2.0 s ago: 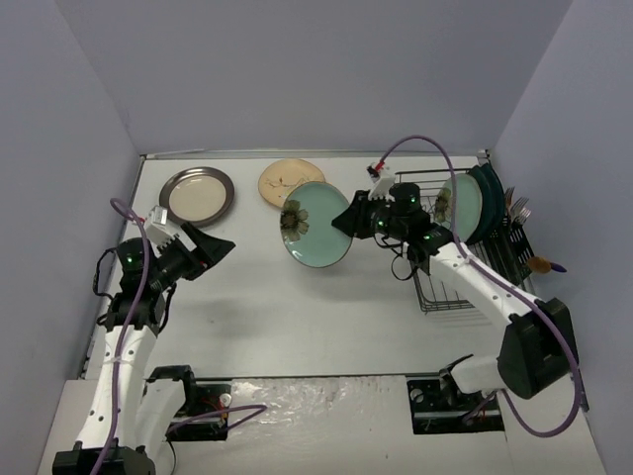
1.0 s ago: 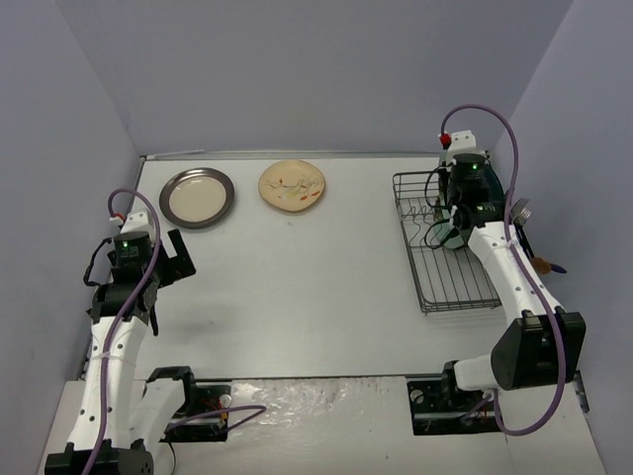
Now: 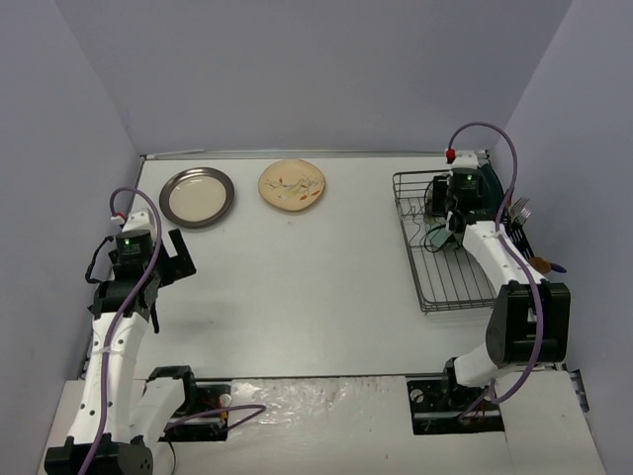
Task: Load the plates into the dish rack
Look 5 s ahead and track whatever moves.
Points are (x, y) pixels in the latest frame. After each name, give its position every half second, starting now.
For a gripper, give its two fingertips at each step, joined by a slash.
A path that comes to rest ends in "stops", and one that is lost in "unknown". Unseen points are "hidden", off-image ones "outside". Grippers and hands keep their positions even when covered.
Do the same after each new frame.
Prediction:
tan plate with bird pattern: (292, 184) (292, 184) (292, 184) (292, 184) (292, 185) (290, 191) (283, 230) (285, 230) (289, 239) (290, 239) (330, 228)
robot's left gripper: (148, 275)/(187, 262) (167, 270)/(203, 256) (232, 250)/(252, 227) (265, 216)/(276, 196) (276, 205)/(279, 198) (274, 211)/(274, 209) (261, 251)/(263, 249) (256, 244)/(257, 243) (259, 251)/(260, 250) (258, 251)/(259, 250) (239, 253)/(262, 238)
robot's right gripper: (444, 205)/(463, 205) (434, 178)/(472, 182) (389, 186)/(415, 188) (373, 191)/(394, 190) (367, 195)/(389, 192) (364, 200)/(386, 196) (345, 216)/(366, 215) (323, 231)/(343, 231) (304, 240)/(322, 236) (313, 237)/(315, 236) (347, 232)/(350, 232)

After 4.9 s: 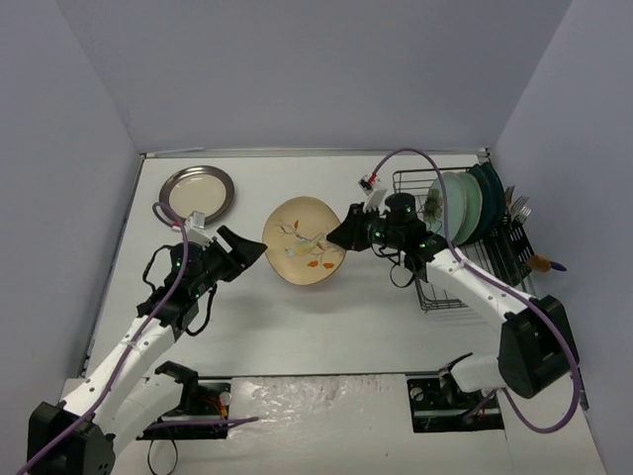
tan plate with bird pattern: (305, 240) (398, 194) (435, 190) (435, 202) (432, 212) stops
cream plate with dark rim: (197, 197) (197, 197) (197, 197) (197, 197) (197, 197) (197, 197) (197, 197) (197, 197) (198, 200) (209, 204) (244, 207)
robot's left gripper: (249, 258)/(264, 247) (188, 243)/(226, 231) (156, 272)/(194, 257) (155, 272)/(193, 257) (154, 272)/(191, 257) (157, 271)/(193, 255) (176, 265)/(192, 236) (186, 231)/(190, 207) (188, 220)/(188, 218) (196, 230)/(196, 227) (233, 225)/(234, 223)
robot's right gripper: (329, 237)/(332, 236) (419, 195)/(424, 195) (455, 186)/(460, 186) (451, 197)/(456, 197) (443, 202)/(452, 201) (422, 177)/(462, 176) (374, 190)/(402, 184) (357, 203)/(379, 194) (354, 205)/(375, 194) (349, 210)/(370, 201) (330, 219)/(350, 214)

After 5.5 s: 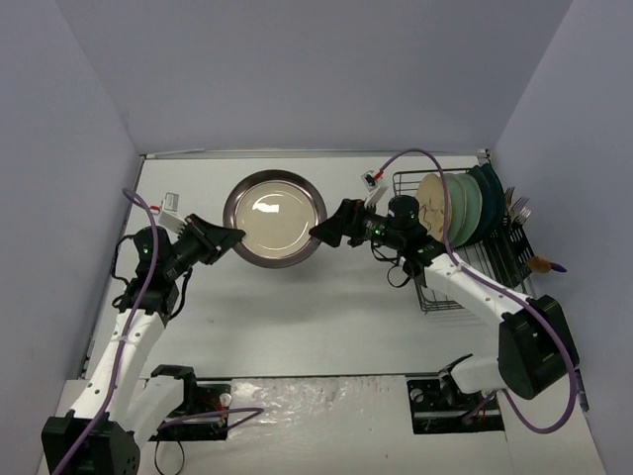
cream plate with dark rim: (275, 219) (282, 230) (305, 233) (391, 208) (427, 191) (418, 204) (418, 204) (423, 201) (425, 201) (422, 206) (421, 209)
robot's left gripper: (241, 232)/(242, 231) (248, 238)/(249, 236) (227, 253)/(246, 243) (163, 261)/(204, 252) (150, 274)/(192, 265) stops
robot's right gripper: (310, 231)/(330, 227) (310, 228)/(314, 228) (332, 226)/(334, 226) (415, 191)/(418, 191) (454, 169)/(457, 168) (439, 181)/(442, 180) (437, 179)/(440, 178) (441, 175)/(444, 174) (445, 171)/(448, 170) (438, 187)/(441, 186) (434, 188)/(442, 187)

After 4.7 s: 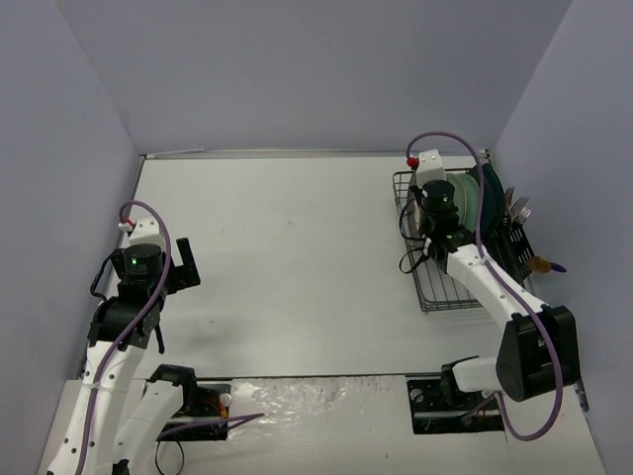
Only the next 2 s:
robot's right gripper: (439, 190)/(442, 190) (424, 188)/(449, 185) (442, 173)/(488, 178) (470, 219)/(519, 225) (467, 246)/(516, 249)

